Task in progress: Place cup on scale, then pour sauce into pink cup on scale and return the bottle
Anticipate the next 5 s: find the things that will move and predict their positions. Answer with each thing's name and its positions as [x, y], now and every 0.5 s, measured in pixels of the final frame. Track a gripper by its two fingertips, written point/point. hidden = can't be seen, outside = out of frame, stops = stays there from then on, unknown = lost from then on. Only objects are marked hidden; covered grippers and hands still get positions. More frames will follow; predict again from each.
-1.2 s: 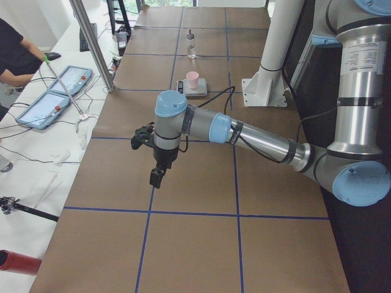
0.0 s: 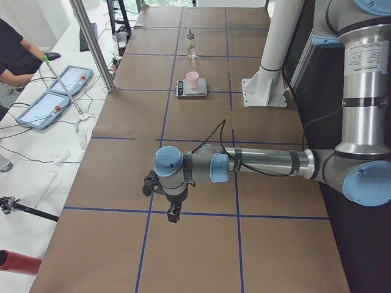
robot's left gripper: [177, 218]/[185, 196] [177, 218]/[184, 197] [176, 219]/[183, 197] [177, 217]/[180, 196] [177, 217]/[180, 195] [176, 217]/[179, 195] [171, 215]/[176, 194] stops

